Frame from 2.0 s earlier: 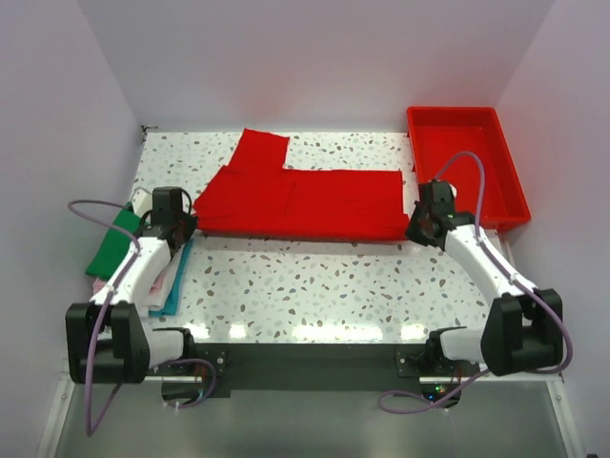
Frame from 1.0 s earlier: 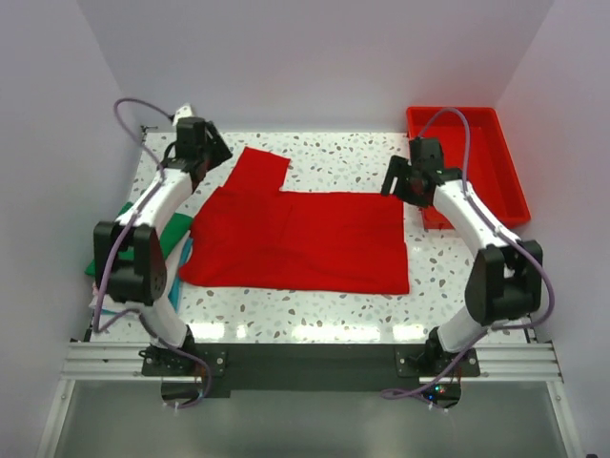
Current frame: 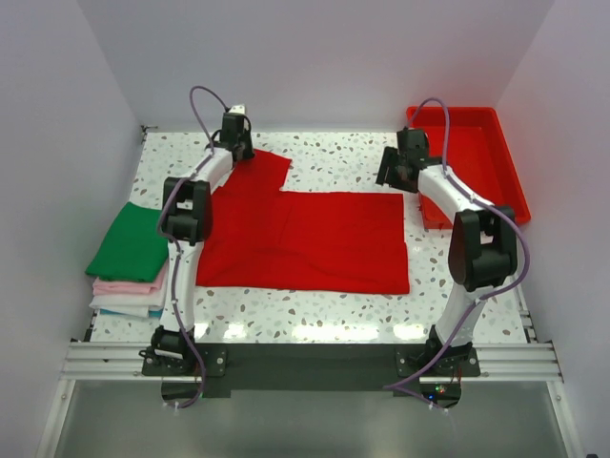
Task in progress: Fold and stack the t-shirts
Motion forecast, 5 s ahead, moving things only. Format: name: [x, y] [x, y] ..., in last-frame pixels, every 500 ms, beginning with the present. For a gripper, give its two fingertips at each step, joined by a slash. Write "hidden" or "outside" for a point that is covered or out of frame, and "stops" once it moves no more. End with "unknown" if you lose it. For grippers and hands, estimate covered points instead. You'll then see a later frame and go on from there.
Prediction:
red t-shirt: [295, 234] [295, 234] [295, 234] [296, 229] [297, 219] [296, 212] stops
robot's left gripper: [245, 153]/[250, 152] [250, 153]/[250, 153] [248, 150]/[248, 150] [248, 148]/[248, 148] [247, 130]/[247, 130] [247, 122]/[247, 122] [243, 127]/[243, 127] stops
robot's right gripper: [381, 182]/[401, 187] [385, 201]/[404, 204] [387, 197]/[404, 200] [388, 190]/[400, 191] [391, 181]/[392, 181] [391, 177]/[391, 177] [395, 181]/[395, 181] [391, 174]/[403, 177] [393, 177]/[406, 180] [395, 176]/[395, 177] [395, 177]/[395, 177]

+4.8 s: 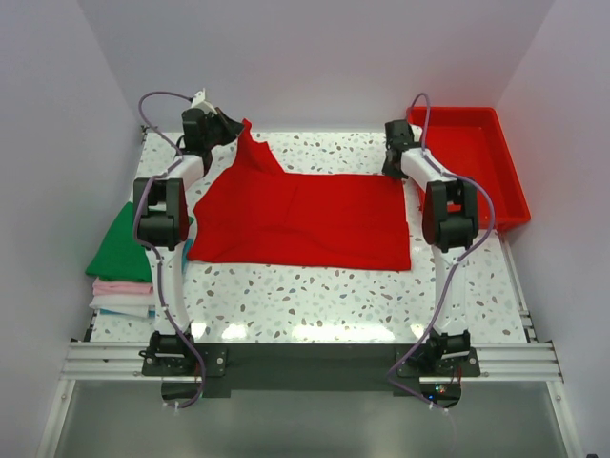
red t-shirt: [297, 214] [297, 214] [297, 214] [297, 217] [298, 228] stops
robot's left gripper: [243, 126]/[243, 126] [233, 131]/[233, 131] [225, 132]/[225, 132] [216, 150]/[216, 150] [208, 178]/[208, 178] [205, 207]/[205, 207] [203, 215]/[203, 215] [204, 214]/[204, 214] [204, 220]/[204, 220] [198, 214]/[198, 214] [215, 180]/[227, 170]
robot's right gripper: [395, 176]/[395, 176] [397, 170]/[397, 170] [400, 180]/[400, 180] [404, 188]/[404, 188] [403, 206]/[403, 206] [399, 229]/[401, 230] [396, 223]/[403, 226] [396, 224]/[403, 227] [394, 217]/[401, 221] [391, 220]/[399, 224] [383, 209]/[390, 212]

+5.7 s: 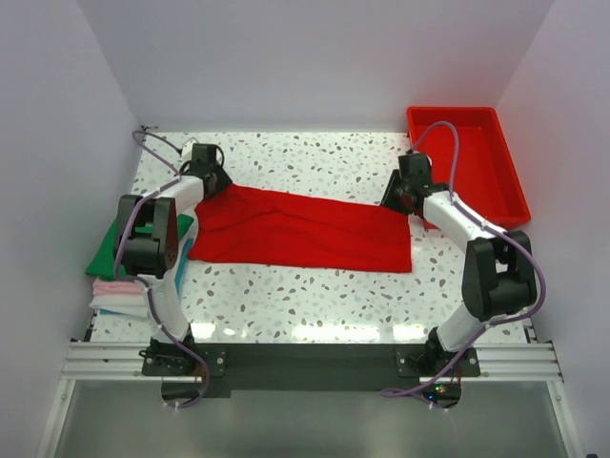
robot's left gripper: [213, 191]/[225, 183] [224, 182]/[225, 182] [227, 178]/[227, 178] [225, 192]/[225, 192] [225, 196]/[225, 196] [215, 180]/[225, 172] [228, 197]/[237, 190] [231, 197]/[237, 192] [236, 195]/[236, 195] [234, 197]/[234, 197] [234, 224]/[234, 224]
robot's right gripper: [383, 204]/[391, 206] [386, 206]/[394, 209] [390, 205]/[398, 208] [392, 204]/[400, 207] [393, 211]/[401, 213] [392, 211]/[401, 213] [392, 210]/[400, 213] [391, 210]/[399, 213] [391, 210]/[399, 213] [391, 210]/[399, 212] [392, 219]/[401, 221]

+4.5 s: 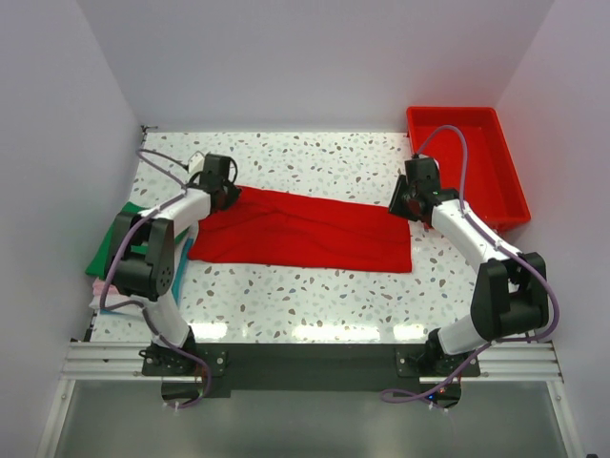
red t-shirt: [297, 231] [297, 231] [297, 231] [297, 231] [297, 231] [297, 228] [293, 210] [285, 209] stops
robot's left gripper: [234, 197]/[234, 197] [233, 224]/[233, 224] [237, 236]/[237, 236] [247, 238]/[254, 232] [234, 201]/[236, 199] [238, 227]/[238, 226] [247, 165]/[260, 158] [260, 139]/[281, 130] [260, 238]/[268, 233] [255, 290]/[269, 284] [265, 293]/[277, 290]
robot's right gripper: [391, 210]/[399, 212] [392, 219]/[401, 221] [393, 222]/[401, 225] [392, 223]/[400, 225] [387, 222]/[395, 224] [383, 231]/[391, 234] [335, 279]/[344, 280] [322, 236]/[341, 238] [343, 259]/[362, 258] [344, 275]/[361, 274] [341, 275]/[355, 273]

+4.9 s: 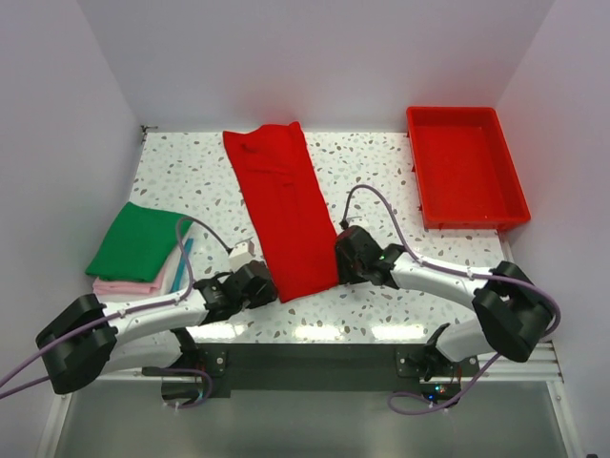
red t-shirt: [285, 209] [285, 209] [285, 209] [286, 210] [288, 211] [288, 211] [288, 211] [290, 217] [294, 227] [294, 219] [291, 203]
robot's left gripper: [264, 293]/[277, 290] [269, 291]/[281, 288] [274, 290]/[278, 289] [276, 291]/[276, 291] [274, 288]/[281, 287] [282, 300]/[293, 298] [289, 299]/[292, 298] [278, 305]/[278, 305] [274, 326]/[274, 326] [272, 274]/[272, 274] [263, 224]/[263, 224]
robot's right gripper: [340, 275]/[354, 273] [340, 272]/[351, 270] [345, 274]/[346, 273] [348, 269]/[349, 269] [356, 274]/[356, 274] [355, 275]/[355, 275] [354, 275]/[354, 275] [357, 281]/[357, 281] [354, 307]/[354, 307] [343, 264]/[343, 264] [331, 208]/[331, 208]

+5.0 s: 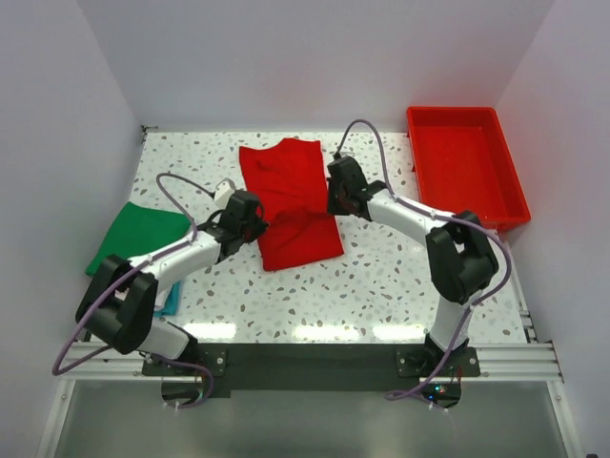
red t-shirt: [291, 203] [290, 198] [290, 198] [290, 199] [289, 201] [289, 202] [290, 210] [295, 251] [295, 258] stops
robot's left gripper: [263, 224]/[263, 224] [247, 210]/[262, 196] [267, 223]/[279, 216] [267, 250]/[276, 246] [253, 251]/[270, 240] [256, 259]/[269, 250] [263, 261]/[263, 261] [268, 315]/[268, 315] [262, 319]/[275, 313] [219, 276]/[231, 266] [208, 277]/[220, 267]
robot's right gripper: [331, 208]/[331, 208] [317, 181]/[332, 182] [329, 209]/[339, 209] [336, 236]/[342, 236] [335, 240]/[350, 241] [331, 246]/[343, 247] [336, 252]/[336, 252] [346, 300]/[346, 300] [337, 275]/[352, 273] [265, 238]/[271, 236] [257, 241]/[262, 238]

